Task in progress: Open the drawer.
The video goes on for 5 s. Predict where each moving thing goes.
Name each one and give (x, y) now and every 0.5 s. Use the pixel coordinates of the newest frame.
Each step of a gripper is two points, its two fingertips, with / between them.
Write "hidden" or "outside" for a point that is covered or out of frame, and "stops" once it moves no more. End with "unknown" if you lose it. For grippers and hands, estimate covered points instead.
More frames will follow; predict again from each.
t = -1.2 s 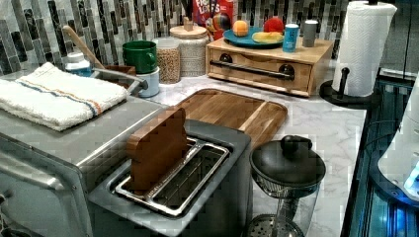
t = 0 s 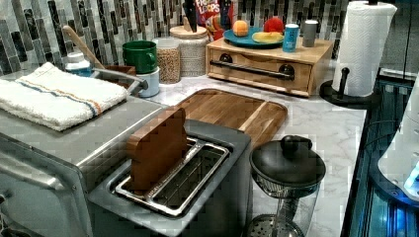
wooden drawer with black handle: (266, 63) (266, 63) (266, 63) (266, 63) (266, 63) (266, 63) (266, 63) (266, 63) (266, 63) (266, 63) (260, 69)
black robot gripper: (194, 31)/(224, 27) (213, 36)/(238, 29) (232, 40)/(251, 31) (231, 51)/(248, 41) (227, 59)/(244, 49) (227, 66)/(243, 57) (234, 78)/(249, 70) (238, 86)/(253, 77) (236, 86)/(252, 77) (234, 85)/(252, 78) (219, 92)/(238, 84)

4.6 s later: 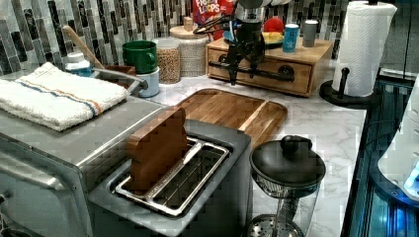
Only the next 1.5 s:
wooden drawer with black handle: (266, 64) (257, 72) (245, 82) (245, 82)
black robot gripper: (233, 85)/(251, 78) (216, 95)/(235, 86) (200, 110)/(219, 100) (200, 110)/(219, 100)

